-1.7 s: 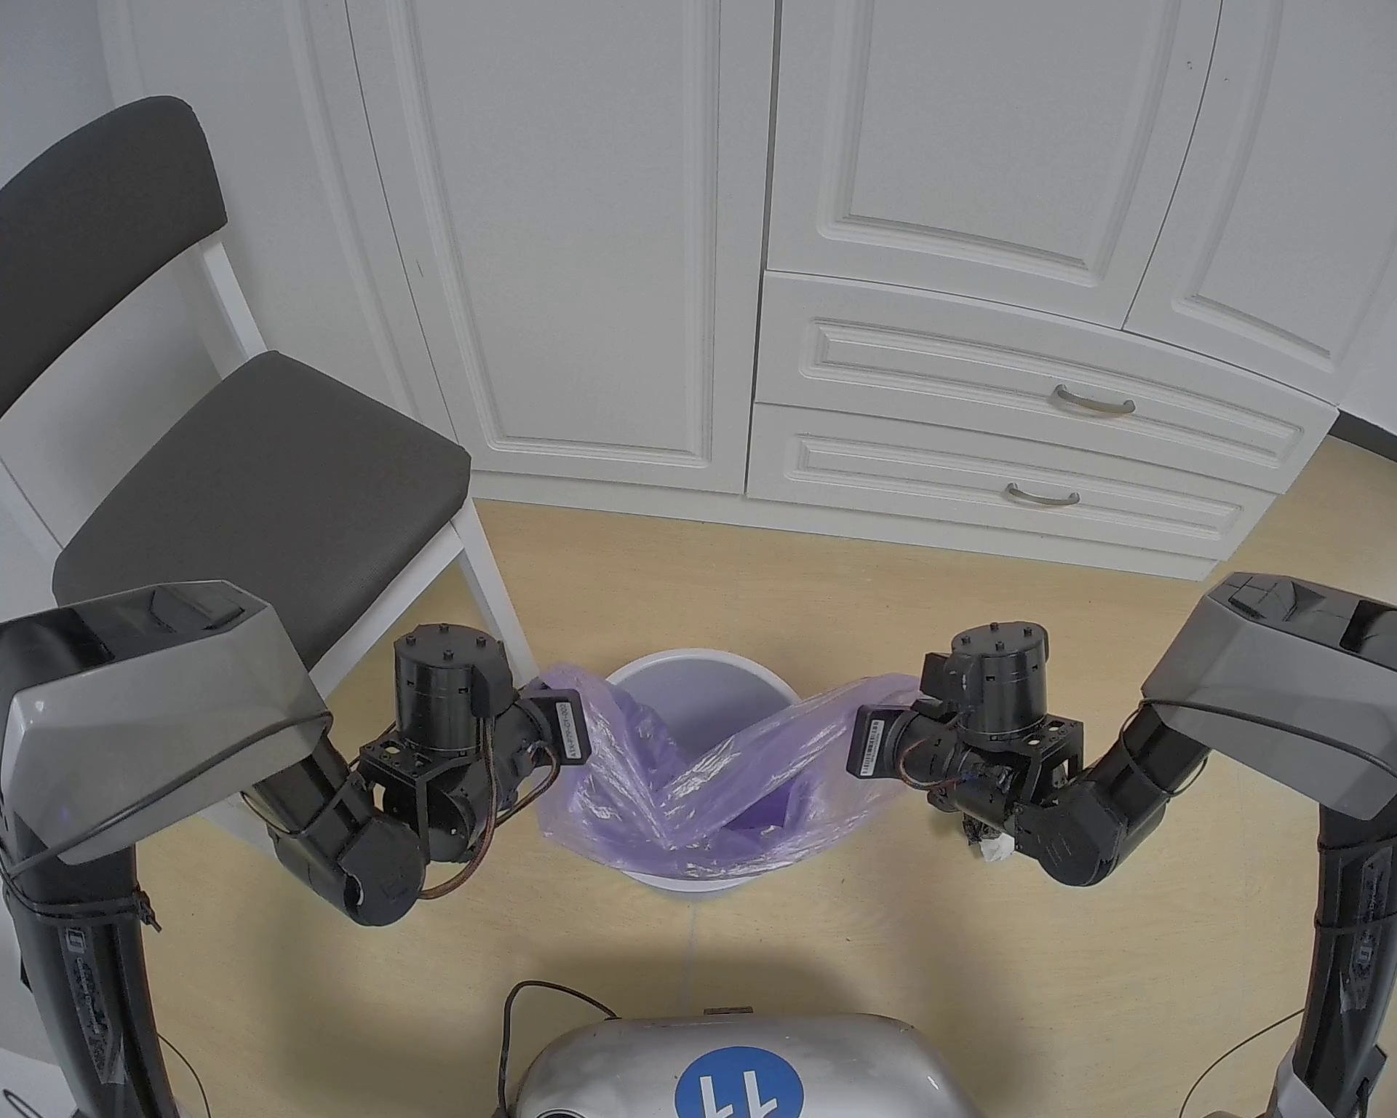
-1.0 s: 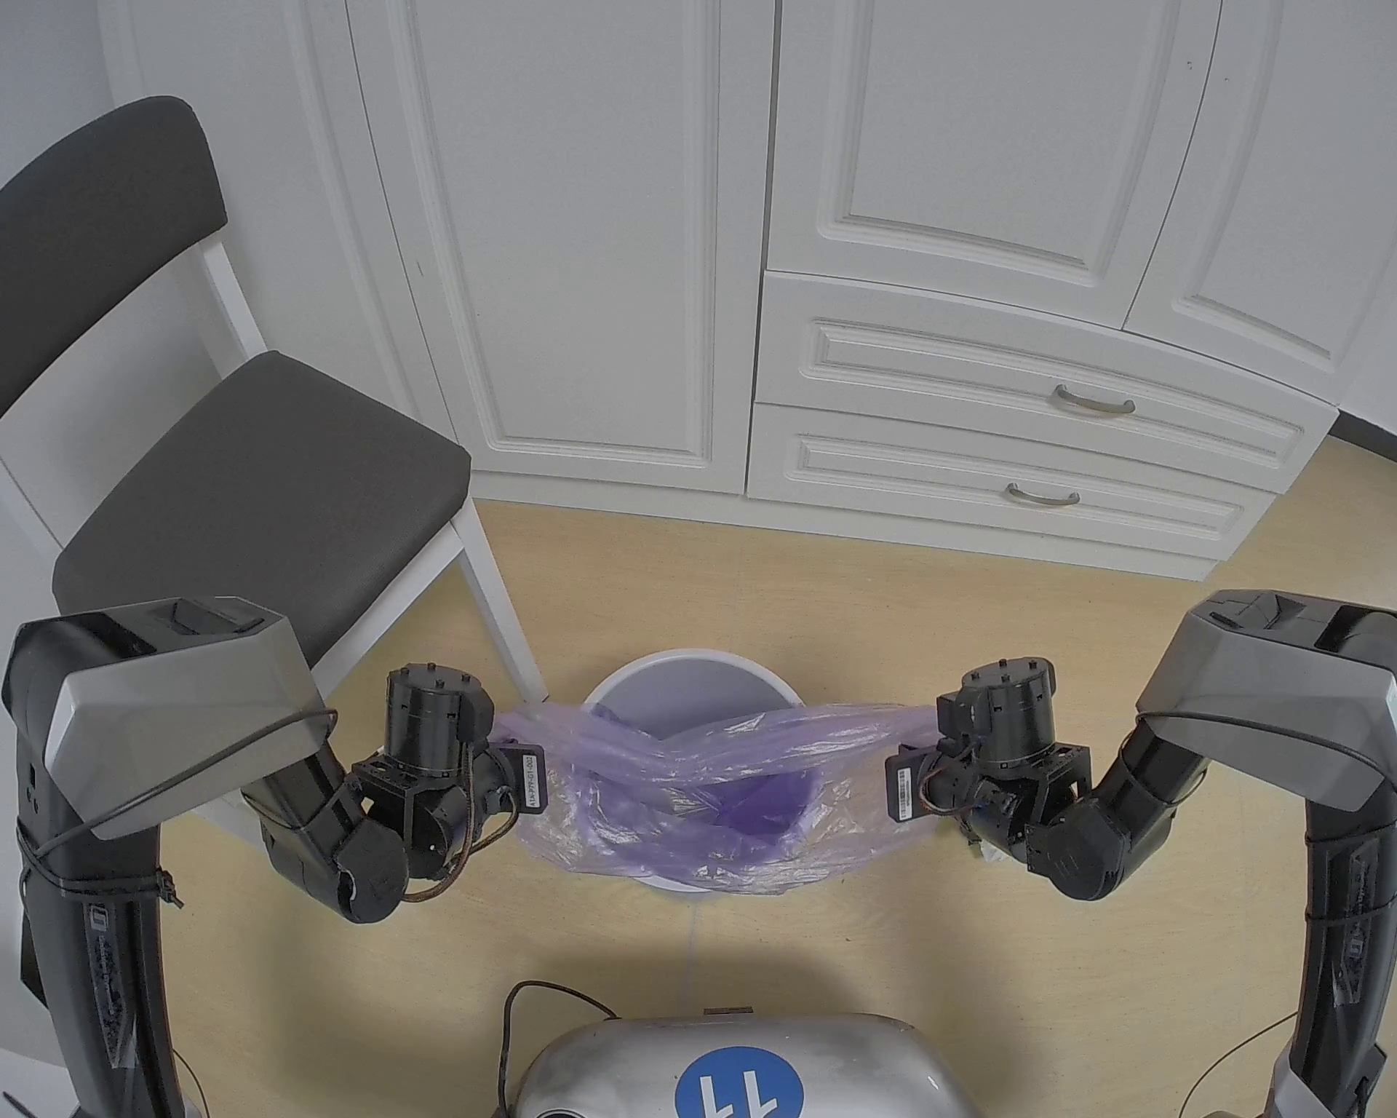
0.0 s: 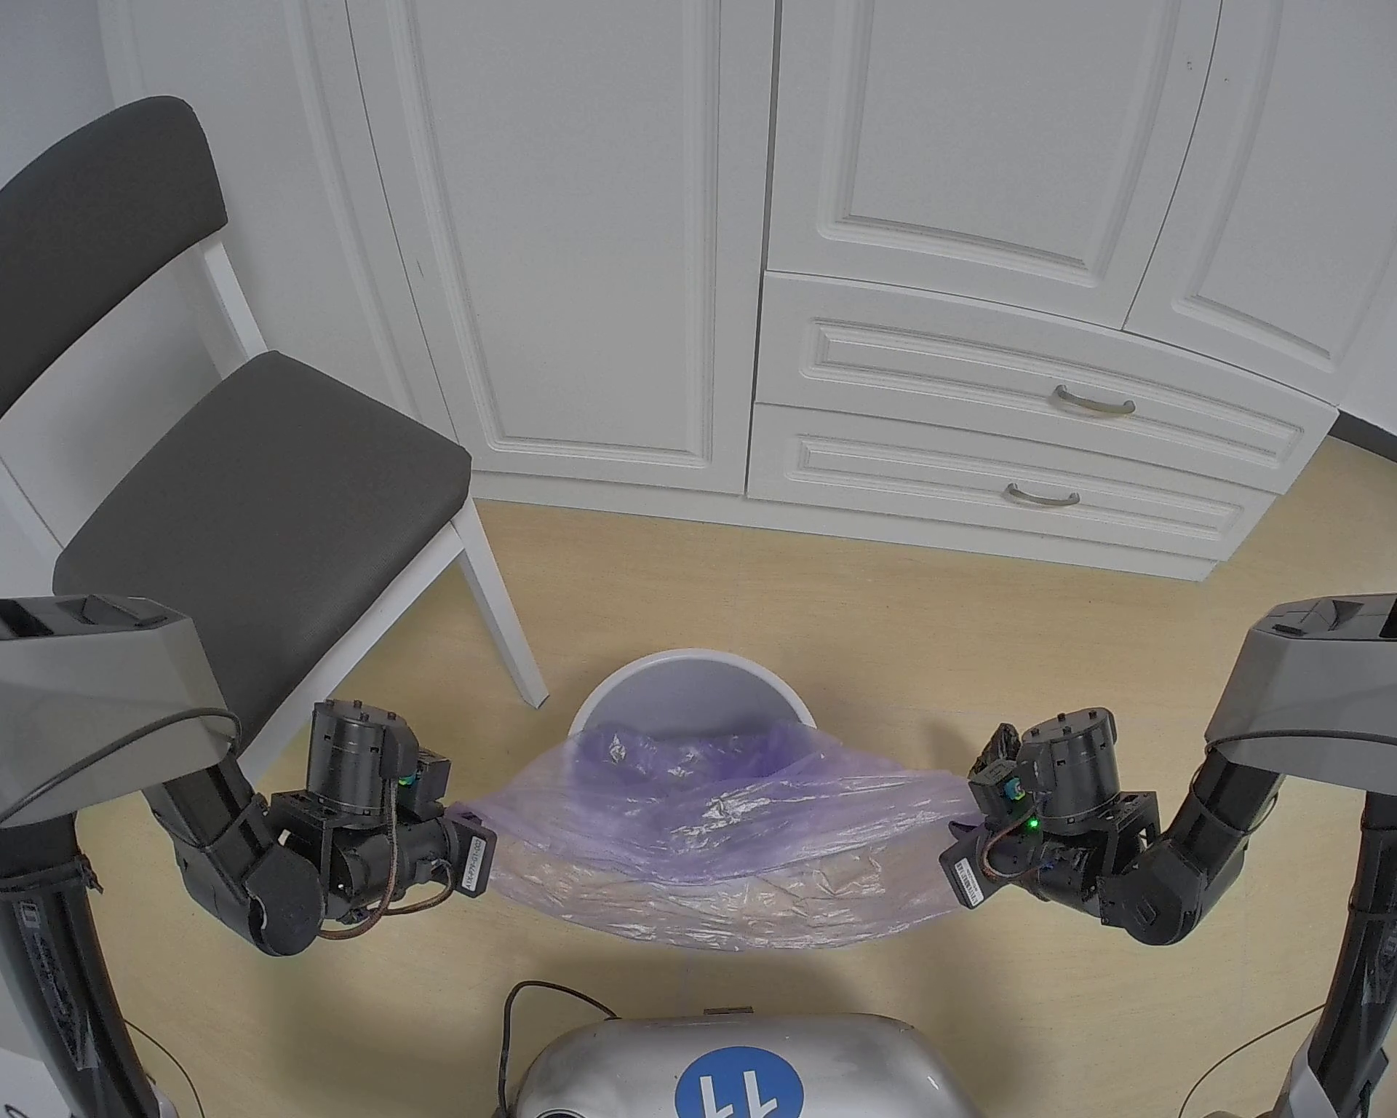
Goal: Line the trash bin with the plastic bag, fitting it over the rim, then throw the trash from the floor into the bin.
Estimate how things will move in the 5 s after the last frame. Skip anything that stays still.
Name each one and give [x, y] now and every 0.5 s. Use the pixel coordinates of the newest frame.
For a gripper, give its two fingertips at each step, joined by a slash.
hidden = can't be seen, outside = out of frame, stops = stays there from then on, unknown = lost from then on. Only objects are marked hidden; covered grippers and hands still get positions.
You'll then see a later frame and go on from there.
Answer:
purple plastic bag: [716, 834] [707, 822] [700, 812] [695, 815] [698, 820] [703, 812] [703, 811] [711, 806] stops
robot's left gripper: [471, 815]/[477, 818] [506, 783]/[511, 784] [471, 774]/[476, 775] [471, 774]/[476, 775] [476, 765]/[481, 766] [470, 761]/[475, 763] [479, 766]/[485, 767] [442, 754]/[539, 777] stops
robot's right gripper: [958, 825]/[962, 822] [903, 770]/[907, 768] [888, 762]/[892, 761] [853, 783]/[925, 762] [905, 781]/[964, 754] [956, 733]/[1016, 712] [904, 674]/[1003, 646] [747, 823]/[831, 704] [674, 931]/[717, 813] [646, 925]/[686, 816] [639, 885]/[684, 790]

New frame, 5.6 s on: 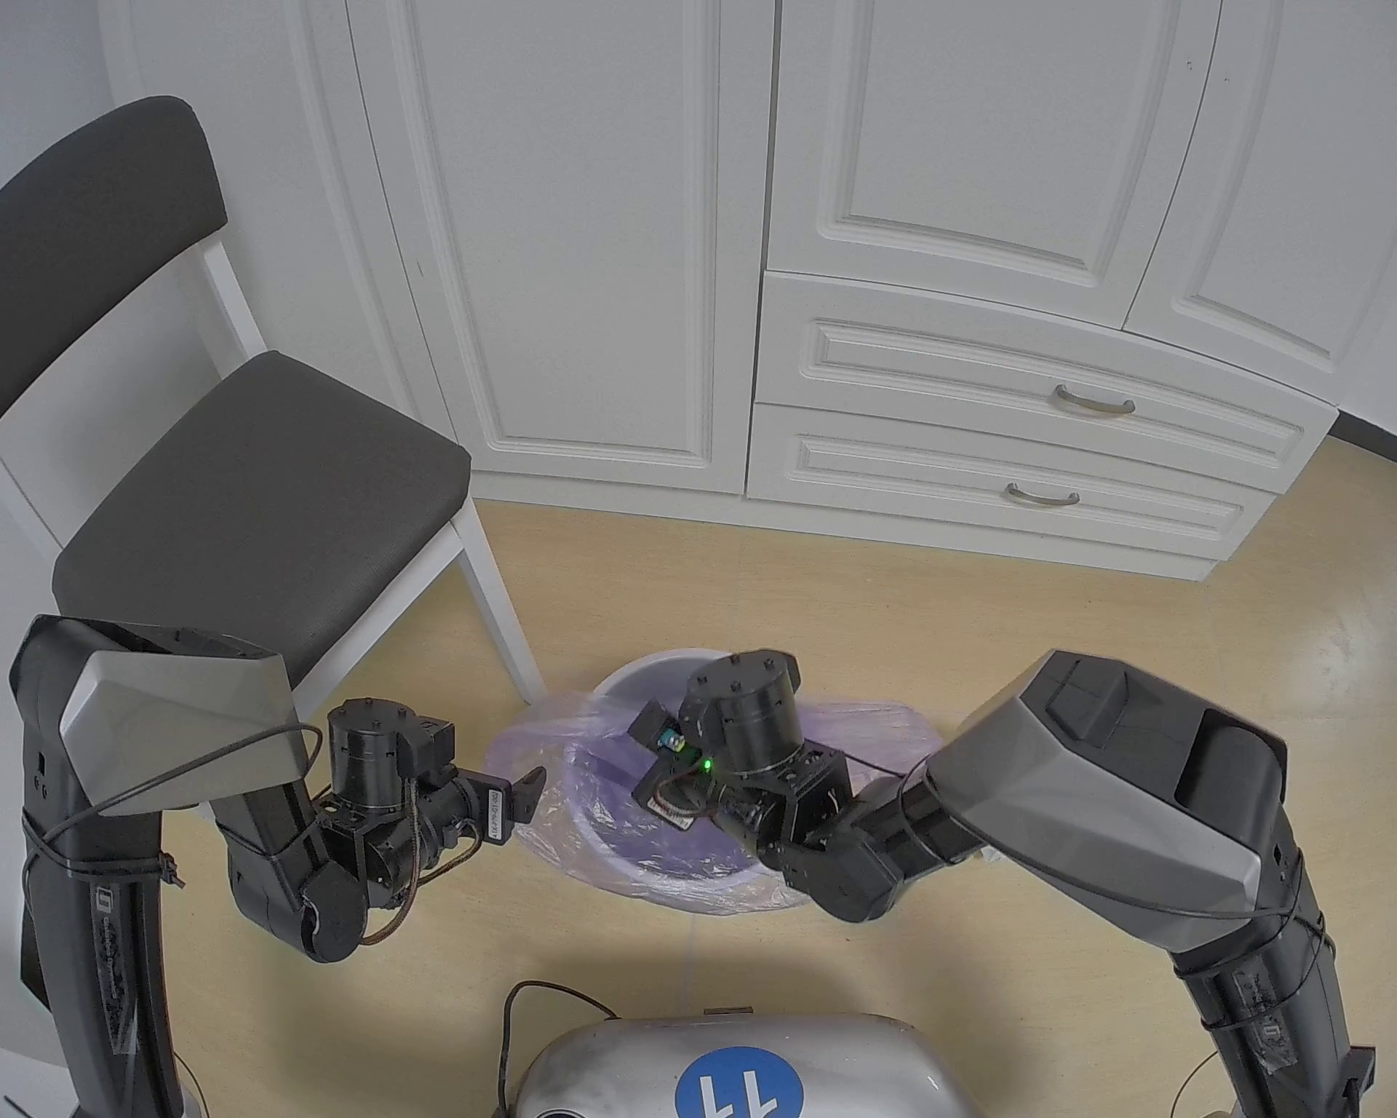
purple plastic bag: [703, 793] [711, 758] [711, 752] [707, 765] [710, 775] [712, 778] [711, 771] [704, 752] stops
robot's right gripper: [656, 724]/[660, 719] [657, 602]/[661, 598] [649, 599]/[652, 595] [596, 643]/[661, 557] [656, 723]/[723, 617] [733, 771]/[795, 662] [771, 735]/[806, 683] [768, 607]/[772, 604] [752, 583]/[757, 580] [705, 662]/[794, 602] [783, 758]/[884, 689]

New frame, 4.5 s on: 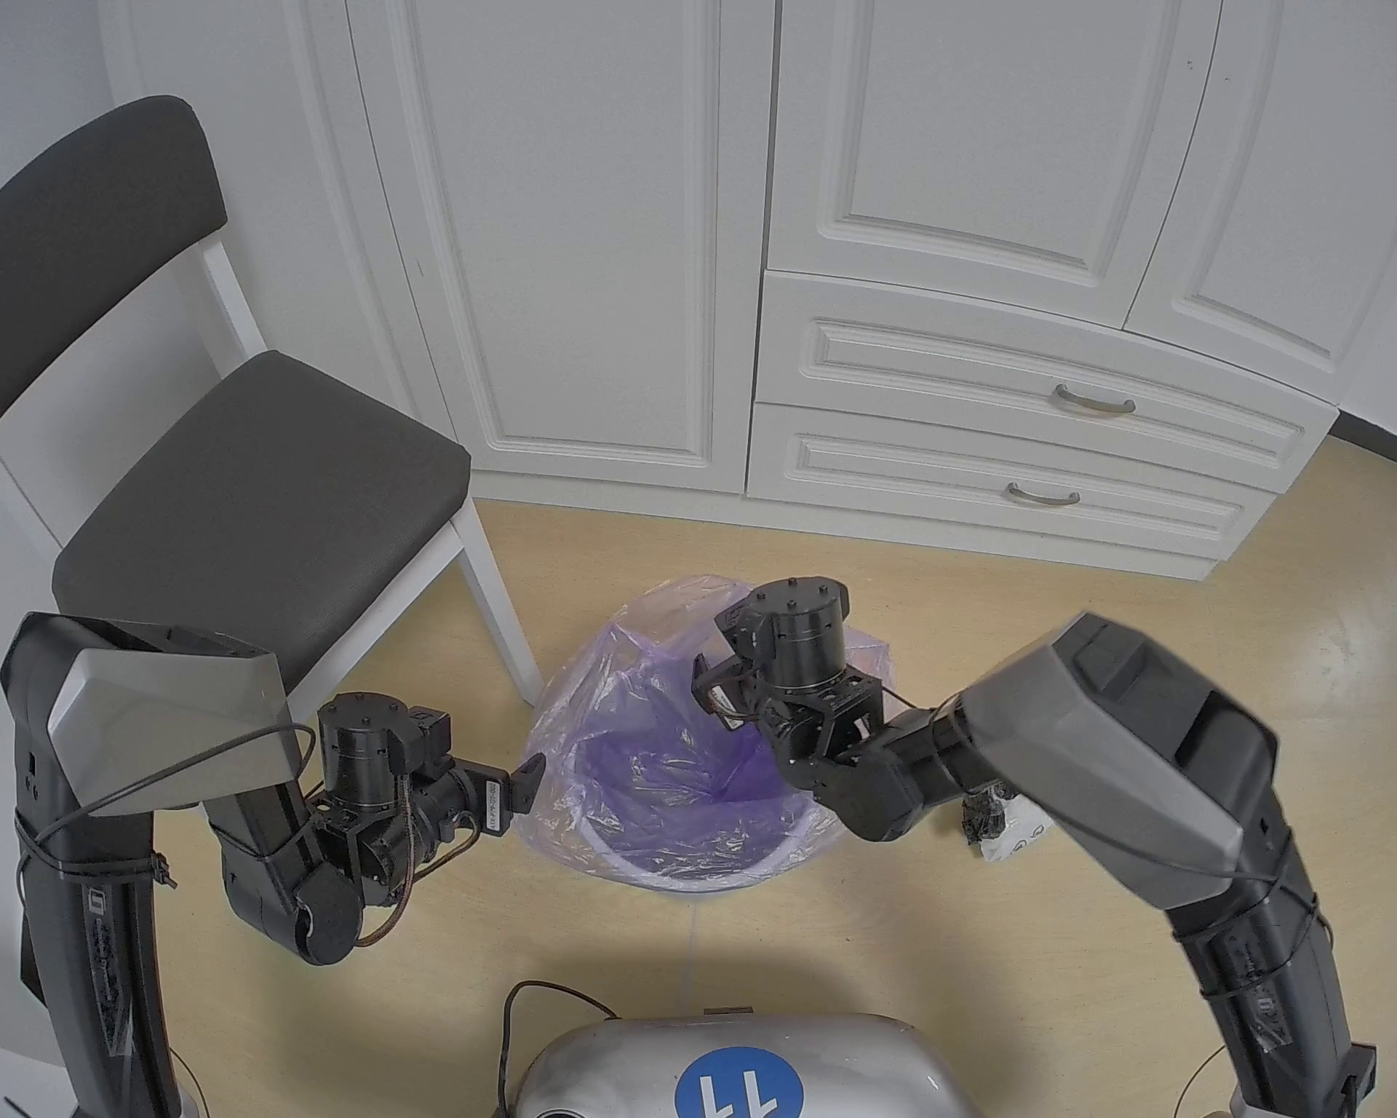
purple plastic bag: [701, 745] [701, 743] [699, 742] [698, 742] [701, 744] [702, 743] [698, 749] [696, 760] [696, 760] [693, 764] [690, 772]
robot's left gripper: [438, 733]/[537, 757] [445, 746]/[543, 774] [484, 729]/[587, 754] [509, 704]/[611, 716] [486, 665]/[585, 662] [468, 653]/[564, 645] [463, 671]/[555, 665] [467, 698]/[558, 696] [456, 679]/[549, 677] [450, 678]/[548, 686] [445, 683]/[543, 694]
robot's right gripper: [705, 658]/[792, 602] [780, 754]/[877, 679] [778, 729]/[889, 705] [781, 690]/[880, 687] [792, 638]/[885, 648] [806, 620]/[894, 634] [808, 630]/[890, 647] [821, 656]/[901, 672] [828, 642]/[911, 657] [829, 716]/[917, 714] [827, 771]/[911, 766]

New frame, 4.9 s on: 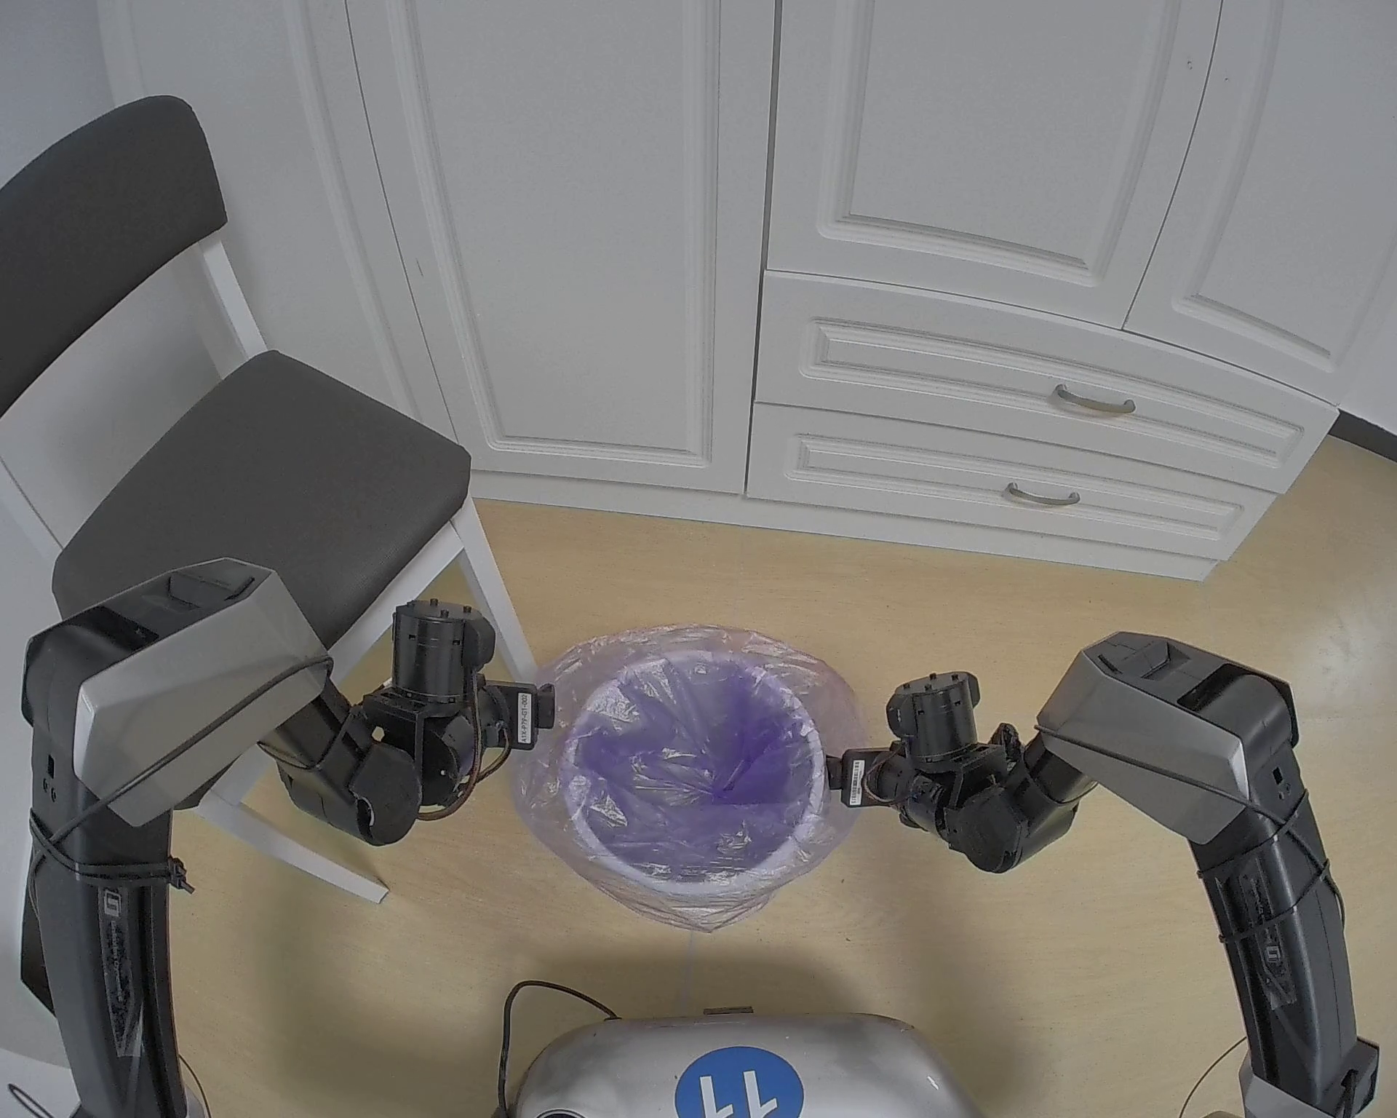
robot's left gripper: [447, 680]/[545, 688] [451, 714]/[547, 734] [457, 744]/[548, 763] [466, 751]/[554, 761] [458, 762]/[548, 774] [436, 776]/[532, 792] [385, 784]/[485, 794] [368, 806]/[469, 818] [376, 795]/[478, 807] [376, 789]/[480, 801] [397, 775]/[500, 786]
robot's right gripper: [825, 760]/[910, 755] [830, 774]/[914, 774] [832, 771]/[917, 770] [843, 775]/[928, 774] [848, 787]/[934, 784] [846, 777]/[935, 765] [871, 752]/[961, 735] [861, 736]/[949, 722] [851, 744]/[933, 732] [827, 788]/[905, 774] [853, 761]/[936, 745]

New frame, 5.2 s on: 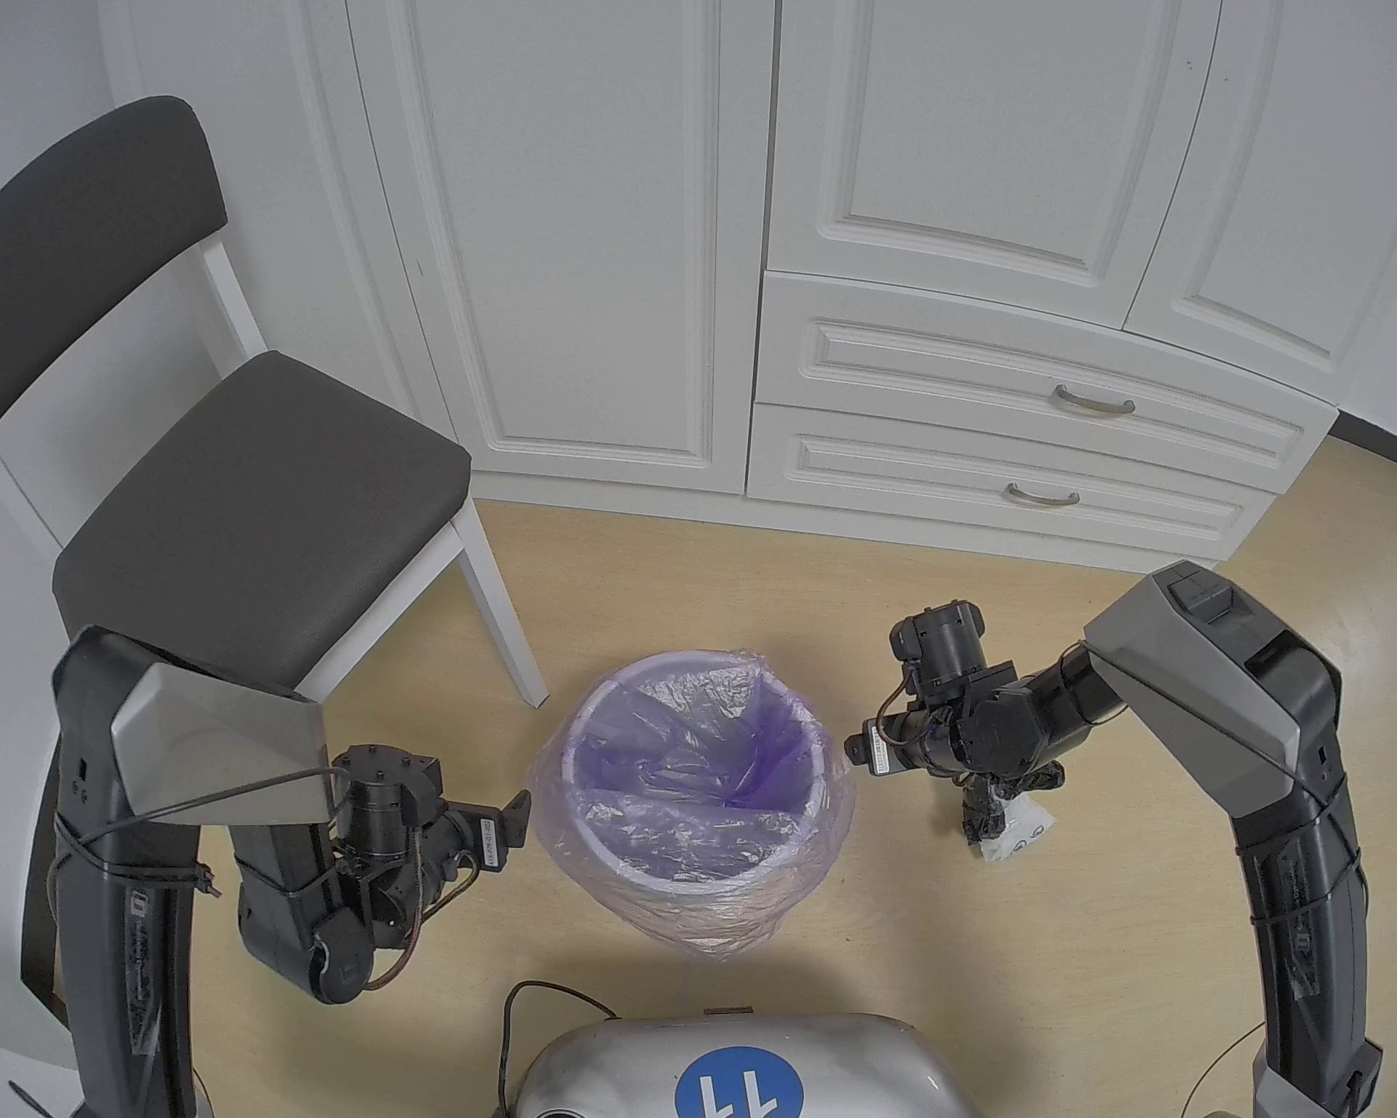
robot's left gripper: [424, 781]/[523, 793] [470, 772]/[558, 788] [477, 728]/[557, 749] [471, 732]/[552, 752] [419, 778]/[509, 800] [395, 746]/[493, 760] [401, 778]/[498, 801] [388, 757]/[486, 779] [382, 751]/[480, 772] stops
robot's right gripper: [855, 746]/[941, 728] [872, 678]/[964, 661] [898, 655]/[989, 640] [898, 671]/[988, 655] [844, 706]/[940, 682] [712, 725]/[825, 687] [655, 768]/[763, 737] [631, 739]/[735, 729] [678, 814]/[781, 795] [675, 861]/[786, 834] [667, 877]/[779, 843]

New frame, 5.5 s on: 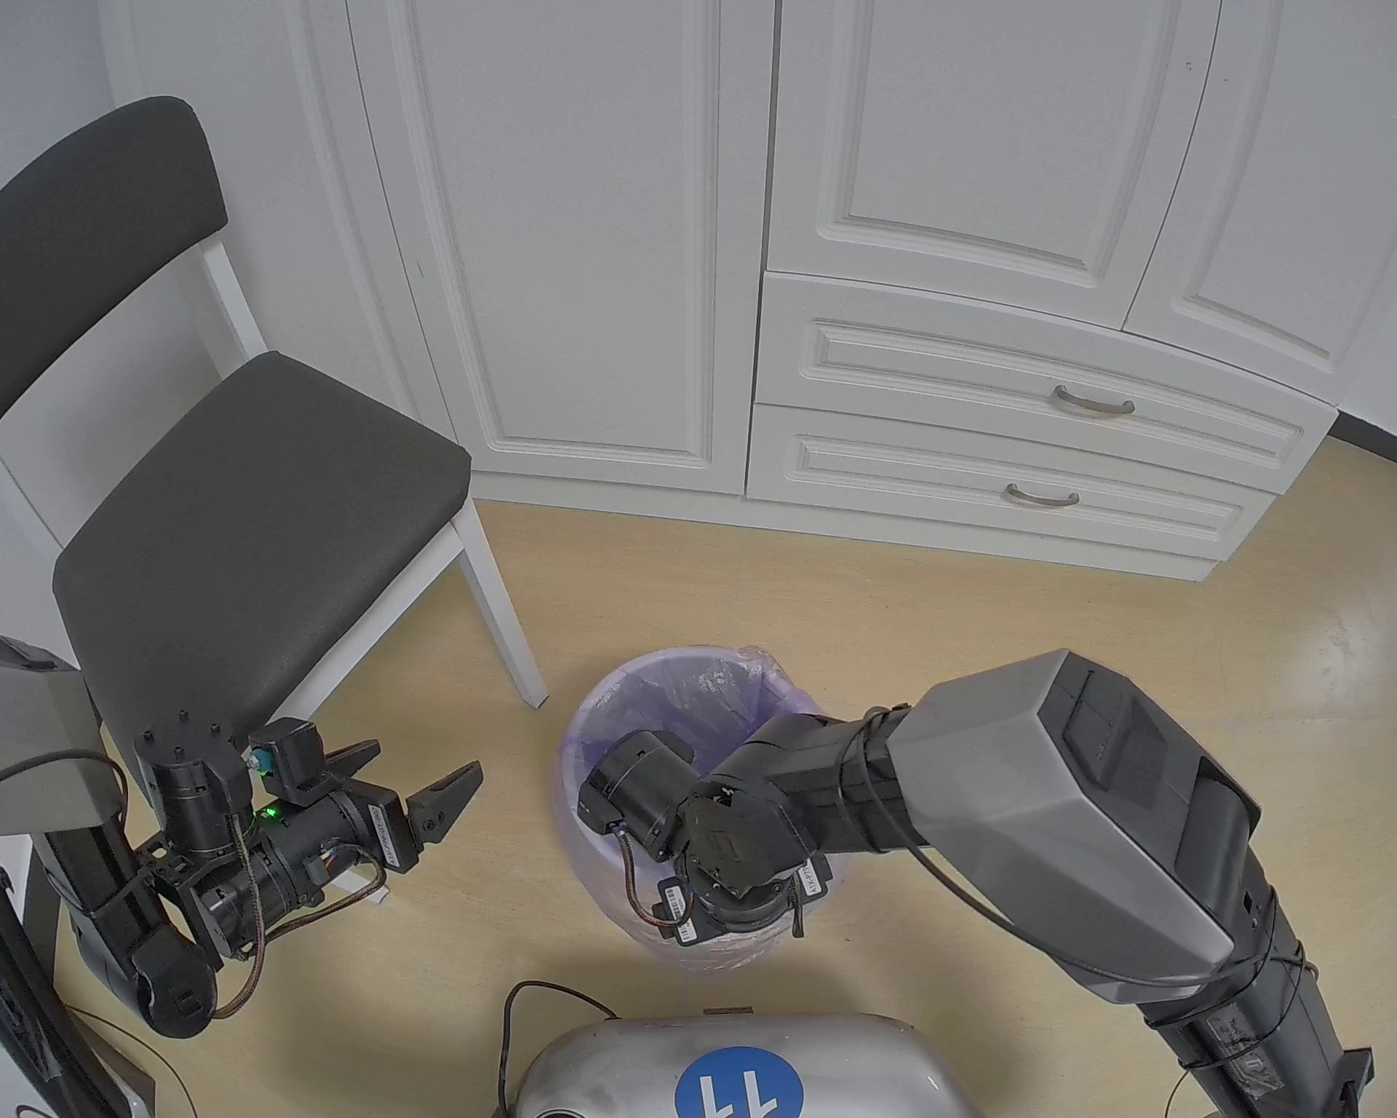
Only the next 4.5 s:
robot's right gripper: [689, 922]/[798, 882] [690, 840]/[805, 804] [715, 870]/[821, 829] [702, 930]/[806, 878] [708, 923]/[809, 878] [715, 928]/[821, 880] [715, 893]/[837, 843] [740, 815]/[869, 782] [739, 804]/[869, 780] [721, 810]/[852, 789]

